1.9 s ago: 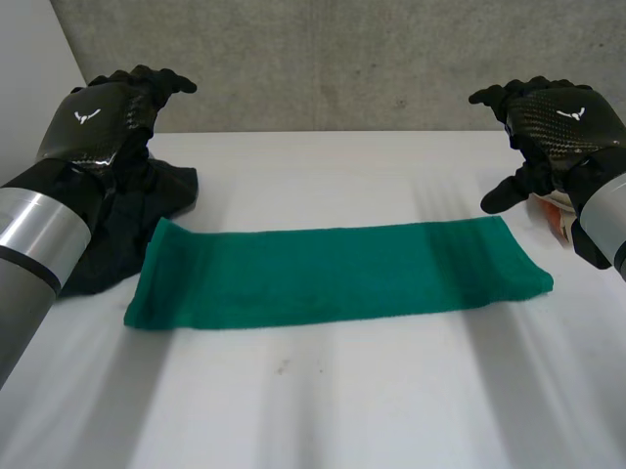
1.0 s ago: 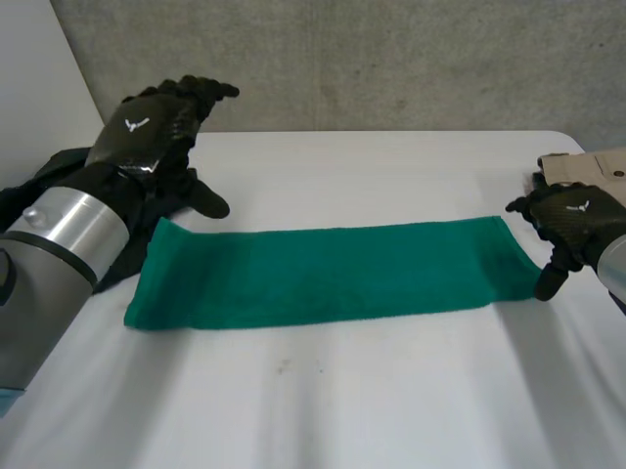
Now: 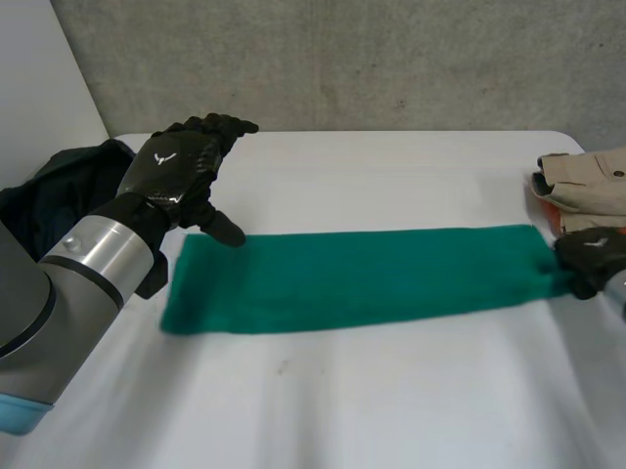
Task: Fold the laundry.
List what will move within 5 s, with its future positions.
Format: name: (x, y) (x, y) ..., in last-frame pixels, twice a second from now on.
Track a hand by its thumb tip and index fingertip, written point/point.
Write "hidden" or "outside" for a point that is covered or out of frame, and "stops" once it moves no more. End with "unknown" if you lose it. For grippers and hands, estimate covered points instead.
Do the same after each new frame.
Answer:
green towel: (360, 280) (421, 295) (359, 297) (360, 298) (328, 303) (318, 304) (316, 303) (315, 302) (313, 297) (310, 290) (310, 282)
left robot hand: (242, 241)/(257, 129) (253, 244)/(272, 129) (266, 245)/(291, 138) (286, 258)/(317, 151) (283, 255)/(303, 147) (284, 264)/(306, 162) (287, 279)/(316, 183) (290, 284)/(326, 193) stops
right robot hand: (575, 291)/(558, 266) (549, 255)/(527, 213) (410, 301)/(363, 226) (449, 296)/(420, 254) (369, 295)/(314, 224) (357, 307)/(302, 223) (372, 320)/(327, 233) (359, 345)/(317, 258) (348, 355)/(307, 274) (351, 350)/(312, 276) (350, 333)/(316, 271)

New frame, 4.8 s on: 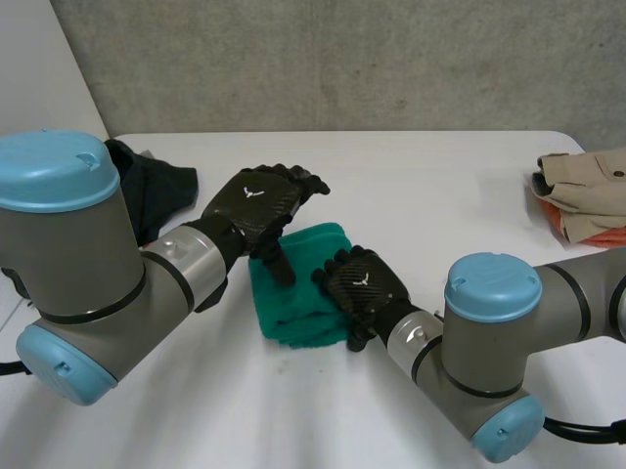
green towel: (309, 286) (310, 275) (339, 233) (552, 115) (599, 156) (599, 170) stops
dark navy shorts: (90, 217) (90, 217) (90, 217) (90, 217) (90, 217) (90, 217) (146, 226) (229, 240) (311, 254) (309, 255) (306, 256)
left robot hand: (291, 282)/(328, 191) (291, 283)/(328, 192) (291, 278)/(329, 185) (324, 267)/(370, 164) (359, 288)/(420, 182) (355, 240)/(412, 115) (351, 207)/(396, 103) (353, 191)/(382, 126) (354, 174)/(369, 149) (299, 201)/(312, 176) (243, 228)/(255, 203)
right robot hand: (352, 347)/(315, 278) (346, 313)/(317, 261) (368, 245)/(346, 207) outside outside outside outside outside (499, 278)/(463, 185) (462, 267)/(435, 197) (425, 256)/(406, 209)

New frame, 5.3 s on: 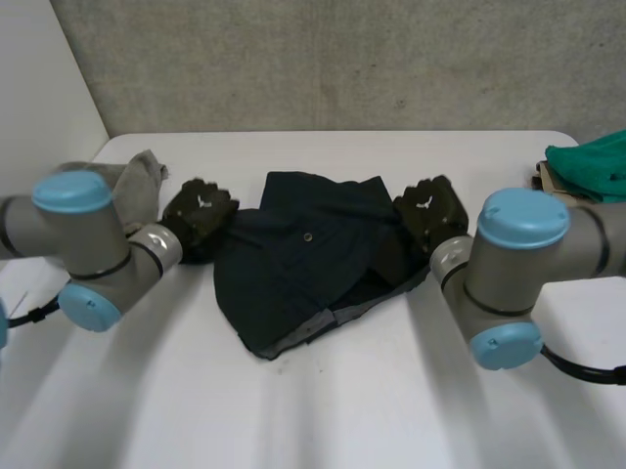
dark navy shorts: (307, 256) (401, 244) (396, 290) (395, 288) (389, 252) (381, 149) (357, 212) (347, 236) (348, 233) (362, 240) (354, 254)
left robot hand: (225, 234)/(238, 205) (293, 234)/(308, 200) (263, 283)/(300, 195) (260, 325)/(286, 257) (281, 289)/(298, 249) outside (248, 157)/(273, 64) (296, 289)/(314, 235) (318, 298)/(334, 259) (296, 239)/(312, 201) (258, 264)/(274, 223)
right robot hand: (411, 244)/(395, 206) (477, 149)/(464, 111) (493, 234)/(462, 146) (451, 351)/(424, 274) (453, 296)/(431, 256) outside (460, 191)/(437, 100) (480, 266)/(451, 202) (462, 256)/(444, 214) (483, 237)/(466, 196) (452, 263)/(434, 231)

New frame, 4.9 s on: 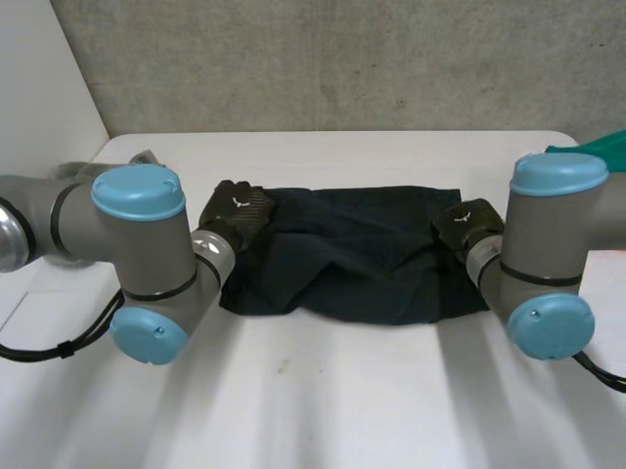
dark navy shorts: (354, 254) (354, 256) (357, 257) (358, 260) (361, 251) (357, 98) (333, 159) (347, 281) (354, 256) (361, 240) (362, 248)
left robot hand: (257, 249)/(273, 210) (262, 321)/(281, 274) (292, 296)/(307, 254) (275, 294)/(291, 258) (217, 350)/(246, 309) outside (242, 156)/(249, 110) (217, 363)/(238, 325) (253, 260)/(267, 222) (280, 180)/(293, 129) (268, 232)/(287, 157)
right robot hand: (452, 262)/(434, 230) (454, 270)/(435, 236) (459, 287)/(441, 250) (470, 285)/(451, 249) (510, 244)/(488, 208) (494, 34)/(484, 0) (432, 158)/(420, 117) (476, 329)/(448, 299) (456, 262)/(436, 231) (444, 208)/(429, 162) (467, 273)/(451, 198)

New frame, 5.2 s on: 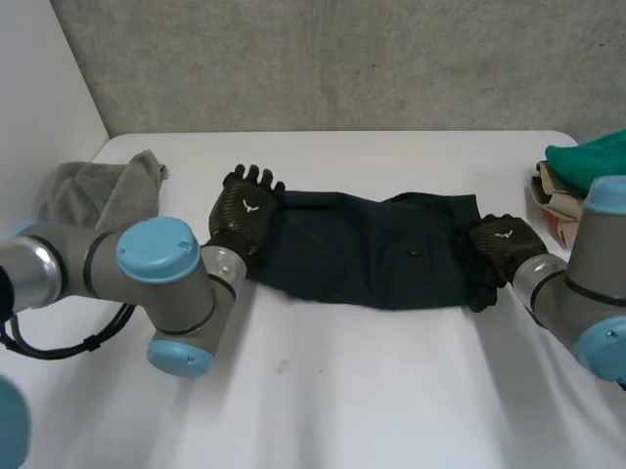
green towel: (599, 169) (599, 169) (599, 169) (599, 169) (599, 169) (599, 169) (599, 169) (599, 169) (598, 173) (597, 182) (597, 182)
dark navy shorts: (362, 248) (352, 251) (349, 257) (351, 260) (352, 263) (349, 258) (346, 253) (423, 161) (552, 84) (601, 149) (599, 149)
left robot hand: (263, 257)/(282, 184) (242, 255)/(252, 169) (229, 242)/(256, 147) (259, 256)/(289, 172) (292, 272)/(324, 201) (300, 266)/(336, 185) (306, 258)/(346, 165) (311, 247)/(355, 147) (325, 240)/(372, 133) (349, 258)/(403, 147) (319, 236)/(369, 120)
right robot hand: (474, 308)/(460, 234) (411, 290)/(395, 247) (299, 280)/(267, 231) (353, 272)/(321, 212) (421, 264)/(391, 192) (405, 274)/(379, 215) (382, 286)/(360, 241) (460, 187)/(442, 147) (574, 70)/(561, 29) outside outside

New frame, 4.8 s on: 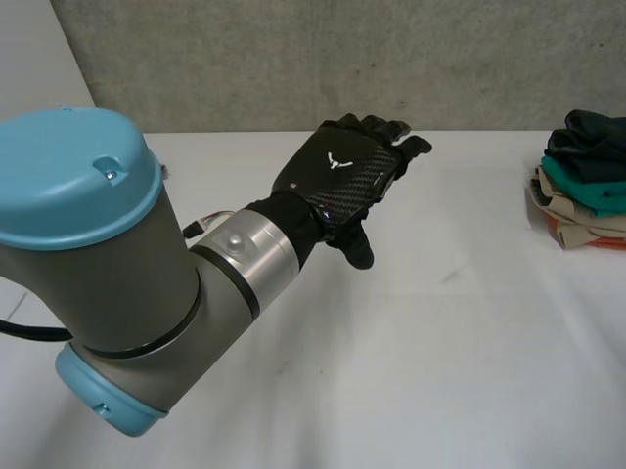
gray towel: (99, 208) (99, 208) (101, 207) (137, 199) (243, 230) (325, 292) (321, 293) (340, 281) (396, 249) (368, 276) (356, 289)
left robot hand: (367, 266)/(429, 149) (217, 173)/(241, 58) (125, 181)/(136, 109) (128, 208)/(142, 177) (227, 225)/(254, 175) (258, 307)/(290, 223) (249, 345)/(273, 261) (275, 323)/(296, 264) (261, 221)/(276, 197) (231, 252)/(252, 197) (246, 278)/(263, 211)
right robot hand: outside (515, 158)/(496, 38) (487, 233)/(455, 129) (467, 301)/(424, 213) (482, 290)/(444, 200) (474, 319)/(429, 232) (449, 333)/(413, 281) (462, 274)/(442, 251) (523, 168)/(503, 137) (472, 226)/(449, 189) (454, 264)/(429, 225)

